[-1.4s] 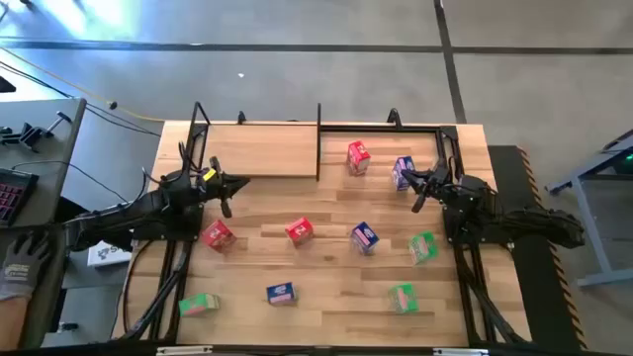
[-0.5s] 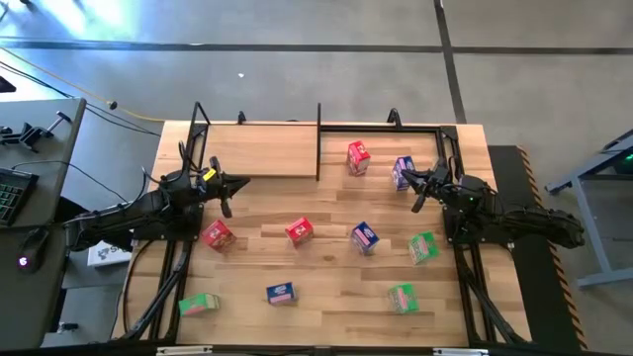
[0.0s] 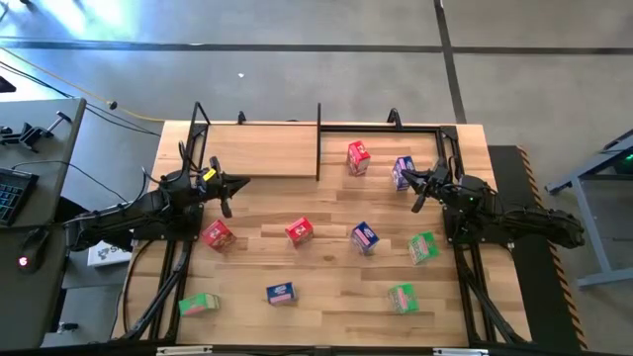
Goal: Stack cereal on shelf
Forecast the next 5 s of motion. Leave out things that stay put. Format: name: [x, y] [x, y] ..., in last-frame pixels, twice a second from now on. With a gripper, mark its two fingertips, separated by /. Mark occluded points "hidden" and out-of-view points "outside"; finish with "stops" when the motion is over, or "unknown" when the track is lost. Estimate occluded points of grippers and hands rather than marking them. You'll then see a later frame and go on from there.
blue cereal box: [404, 173] [404, 173] [404, 173] [404, 173] [404, 173] [404, 173] [404, 173] [404, 173] [402, 171] [375, 127] [328, 105]
robot's right gripper: [401, 171]/[401, 171] [401, 171]/[401, 171] [401, 172]/[401, 172] [428, 151]/[428, 151] [405, 148]/[411, 143] [395, 161]/[414, 154] [396, 165]/[415, 161] [395, 172]/[408, 170] [397, 172]/[405, 170] [378, 127]/[386, 123] [328, 106]/[332, 97]

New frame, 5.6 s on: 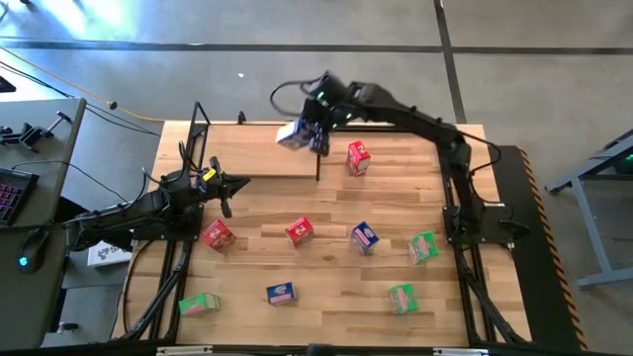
blue cereal box: [295, 135] [295, 154] [301, 155] [301, 155] [302, 157] [302, 153] stops
robot's right gripper: [303, 140]/[304, 131] [300, 156]/[301, 147] [300, 154]/[303, 141] [297, 153]/[299, 140] [300, 172]/[300, 171] [299, 160]/[299, 160] [279, 168]/[279, 168] [261, 192]/[261, 192] [291, 193]/[291, 193] [333, 191]/[333, 191] [337, 186]/[337, 186]

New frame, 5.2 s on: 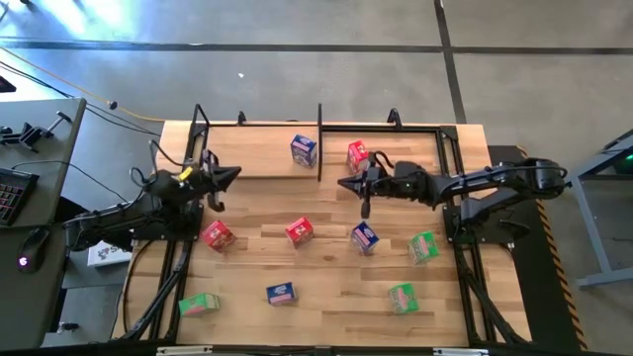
blue cereal box: [304, 150] [304, 150] [304, 150] [304, 150] [304, 150] [302, 144] [299, 127] stops
robot's left gripper: [242, 169]/[242, 169] [266, 164]/[266, 164] [292, 147]/[293, 154] [307, 139]/[306, 153] [305, 135]/[303, 150] [301, 133]/[300, 146] [296, 117]/[296, 128] [298, 115]/[298, 127] [300, 115]/[300, 128] [301, 112]/[302, 124] [299, 100]/[301, 113]
robot's right gripper: [338, 182]/[338, 182] [341, 170]/[341, 170] stops

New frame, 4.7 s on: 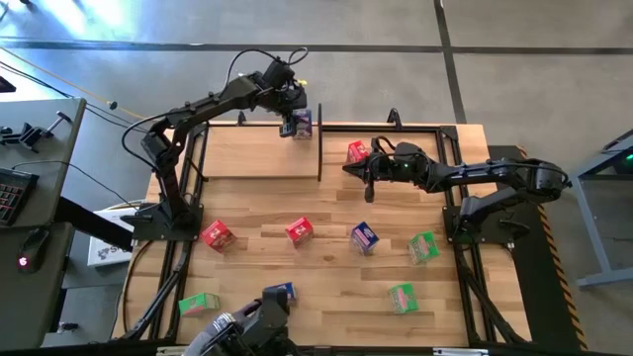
red cereal box: [219, 236] [219, 236] [219, 236] [219, 236] [219, 237] [218, 238] [218, 239] [220, 235] [230, 216] [244, 183] [260, 139]
robot's left gripper: [302, 108]/[303, 120] [297, 105]/[299, 114] [298, 145]/[298, 146] [253, 189]/[255, 191] [222, 214]/[234, 224] [212, 224]/[224, 235] [214, 226]/[225, 237] [214, 228]/[223, 236] [220, 223]/[226, 231] [240, 170]/[243, 178] [259, 125]/[258, 133]
robot's right gripper: [342, 168]/[342, 168] [342, 168]/[342, 168] [336, 174]/[336, 174] [336, 174]/[336, 174] [336, 180]/[336, 180] stops

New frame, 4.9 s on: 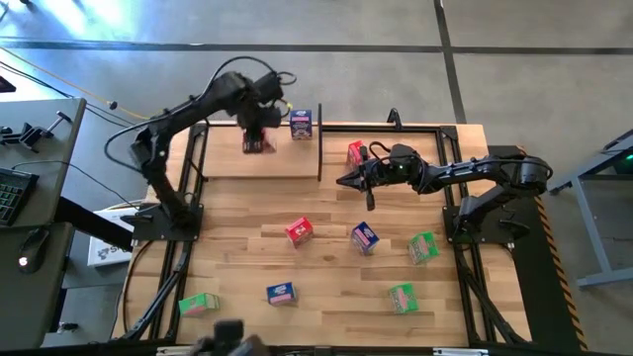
red cereal box: [259, 140] [265, 127] [267, 126] stops
robot's left gripper: [257, 130]/[258, 138] [265, 119]/[265, 127] [267, 115]/[267, 126] [267, 116]/[268, 127] [268, 117]/[269, 128] [266, 108]/[268, 122] [276, 139]/[278, 145] [275, 139]/[275, 139] [270, 133]/[270, 134] [269, 135]/[269, 135] [278, 139]/[278, 139]

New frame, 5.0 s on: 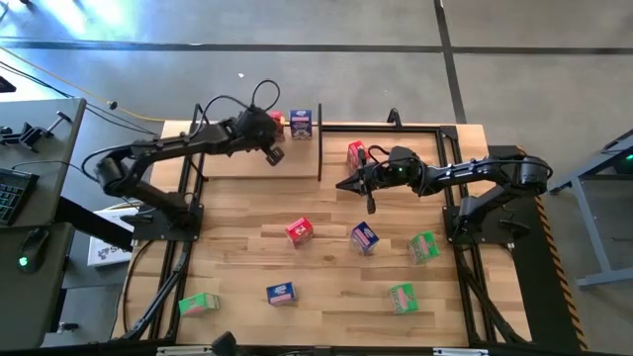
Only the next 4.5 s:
robot's left gripper: [276, 137]/[276, 138] [286, 167]/[286, 167] [275, 207]/[275, 208] [233, 262]/[239, 272] [204, 298]/[213, 312] [194, 298]/[204, 314] stops

